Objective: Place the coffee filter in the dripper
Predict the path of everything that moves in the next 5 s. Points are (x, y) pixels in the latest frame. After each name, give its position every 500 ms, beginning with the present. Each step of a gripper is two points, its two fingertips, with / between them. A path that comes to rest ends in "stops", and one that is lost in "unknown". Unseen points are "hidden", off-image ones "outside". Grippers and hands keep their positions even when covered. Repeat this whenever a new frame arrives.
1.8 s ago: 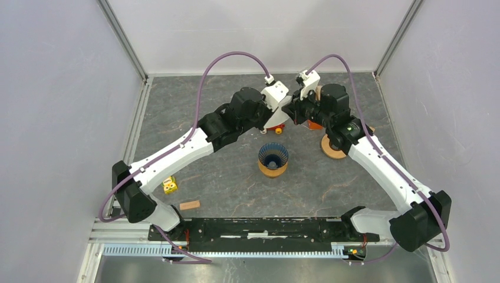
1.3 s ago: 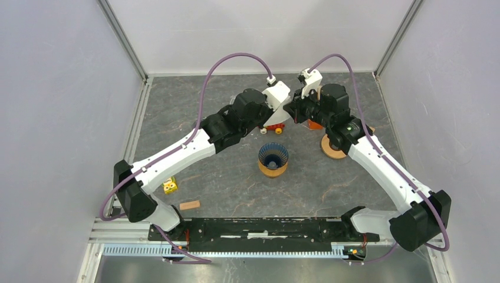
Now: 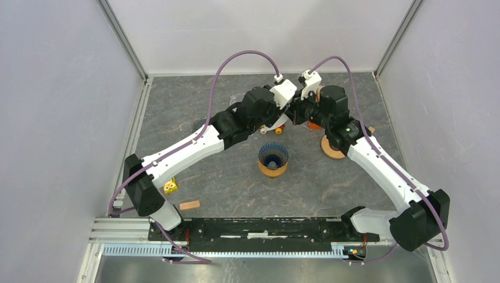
white paper coffee filter: (277, 118) (277, 116) (277, 116) (279, 116) (280, 117) (280, 122) (279, 126) (279, 127) stops
robot's left gripper: (268, 102)/(277, 110) (269, 101)/(274, 105) (271, 101)/(271, 101) (266, 100)/(272, 105) (271, 105)/(271, 105) (274, 113)/(274, 113) (274, 118)/(274, 118) (274, 120)/(274, 120) (273, 121)/(273, 121) (274, 123)/(274, 123) (273, 126)/(273, 126)
robot's right gripper: (282, 108)/(282, 108) (282, 109)/(282, 109) (283, 109)/(283, 109) (285, 108)/(285, 108) (285, 107)/(285, 107) (286, 110)/(293, 103) (285, 116)/(292, 106) (285, 118)/(291, 107) (285, 117)/(289, 109) (285, 116)/(292, 101) (285, 119)/(290, 106)

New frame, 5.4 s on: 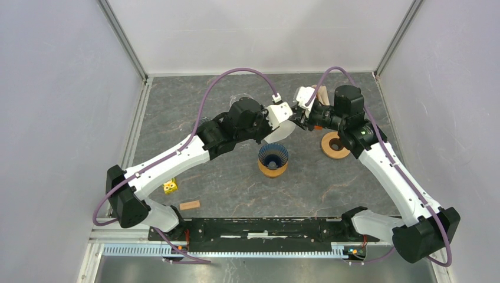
white paper coffee filter: (280, 131) (279, 131) (278, 133) (278, 133) (278, 133) (280, 128) (278, 128) (277, 137) (268, 149) (272, 151) (271, 153)
robot's left gripper: (273, 126)/(273, 126) (273, 126)/(273, 126) (273, 128)/(273, 128) (272, 129)/(272, 129) (272, 128)/(272, 128) (270, 122)/(270, 122) (270, 121)/(270, 121) (269, 131)/(269, 131) (266, 150)/(266, 150) (270, 151)/(270, 151) (271, 152)/(271, 152)
robot's right gripper: (285, 116)/(287, 110) (287, 116)/(290, 108) (286, 119)/(292, 104) (284, 121)/(287, 111) (284, 118)/(286, 113) (287, 114)/(287, 114) (287, 112)/(287, 112) (291, 130)/(299, 109) (296, 151)/(299, 123) (288, 164)/(285, 138) (282, 168)/(279, 144)

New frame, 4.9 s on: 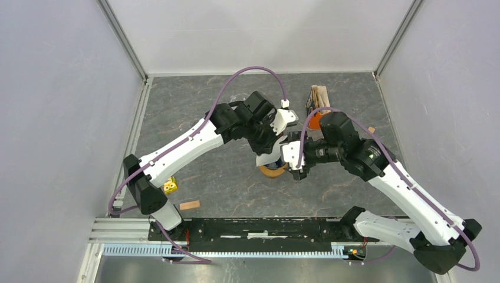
robot's left gripper: (271, 152)/(271, 152) (270, 152)/(270, 152) (268, 148)/(269, 150) (260, 144)/(266, 152) (259, 140)/(267, 152) (259, 145)/(266, 157) (260, 145)/(267, 157) (261, 138)/(271, 154) (265, 137)/(275, 152) (264, 141)/(273, 154) (264, 142)/(273, 156)
robot's right gripper: (283, 168)/(279, 144) (282, 171)/(277, 150) (282, 179)/(277, 160) stops

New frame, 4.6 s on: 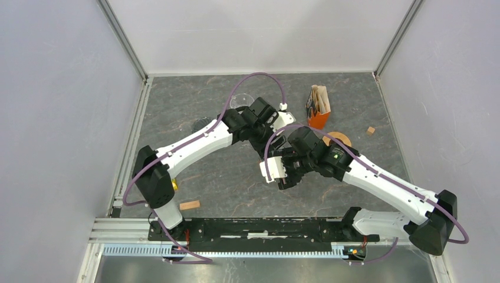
robot's left gripper: (264, 142)/(273, 156) (264, 143)/(272, 156) (263, 142)/(272, 157) (264, 139)/(273, 155) (262, 137)/(272, 156) (261, 131)/(271, 151) (244, 107)/(257, 124) (218, 97)/(236, 105) (219, 104)/(235, 110) (227, 100)/(238, 102) (234, 106)/(236, 106)
robot's right gripper: (281, 180)/(276, 161) (281, 181)/(275, 162) (281, 181)/(275, 162) (281, 180)/(275, 160) (281, 181)/(274, 161) (281, 179)/(275, 157) (284, 154)/(282, 129) (286, 129)/(294, 107) (298, 128)/(309, 109) (304, 131)/(316, 113) (304, 133)/(316, 115)

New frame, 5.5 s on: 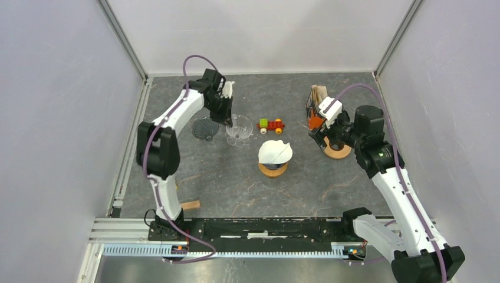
clear glass server: (239, 131) (235, 144) (232, 157) (229, 148) (230, 146) (230, 147) (230, 147) (230, 147) hidden hidden hidden
wooden ring holder: (336, 145) (336, 145) (336, 145) (336, 145) (337, 140) (328, 118) (292, 102) (253, 116) (239, 127) (234, 134) (229, 142)
orange coffee filter box: (318, 107) (318, 107) (318, 107) (318, 107) (318, 107) (312, 107) (296, 107) (290, 106) stops
robot's left gripper: (232, 126)/(232, 126) (226, 154)/(226, 154) (225, 152)/(225, 152) (222, 144)/(222, 144) (220, 139)/(225, 140) (213, 115)/(227, 120) (208, 109)/(224, 116) (202, 115)/(219, 120) (195, 131)/(212, 135) stops
robot's right gripper: (309, 132)/(323, 115) (335, 134)/(352, 123) (341, 143)/(356, 132) (339, 145)/(352, 136) (341, 137)/(348, 133) (333, 113)/(340, 107) (288, 91)/(294, 82) (250, 108)/(253, 99) (233, 125)/(235, 116) (229, 134)/(231, 126) (229, 136)/(230, 127)

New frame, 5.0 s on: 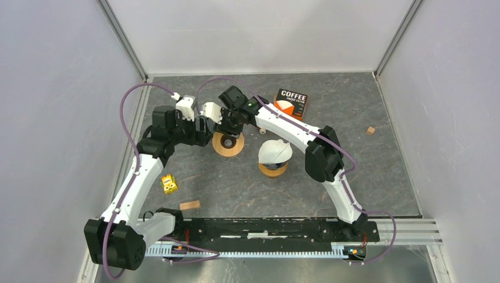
grey ribbed glass dripper: (203, 127) (203, 127) (203, 127) (203, 127) (203, 127) (203, 127) (203, 127) (202, 126) (202, 120) (215, 127) (227, 137)
robot's left gripper: (195, 131)/(212, 135) (195, 131)/(212, 134) (193, 131)/(211, 134) (191, 132)/(209, 135) (187, 131)/(205, 133) (178, 130)/(194, 129) (184, 127)/(196, 126) (194, 130)/(196, 130) (190, 117)/(190, 117) (213, 129)/(213, 129) (218, 132)/(218, 132)
robot's right gripper: (229, 136)/(230, 127) (229, 136)/(231, 125) (228, 136)/(230, 125) (226, 146)/(229, 128) (226, 142)/(230, 124) (227, 120)/(233, 101) (231, 122)/(237, 104) (233, 122)/(239, 104) (236, 119)/(242, 100) (241, 110)/(249, 93) (238, 119)/(244, 103)

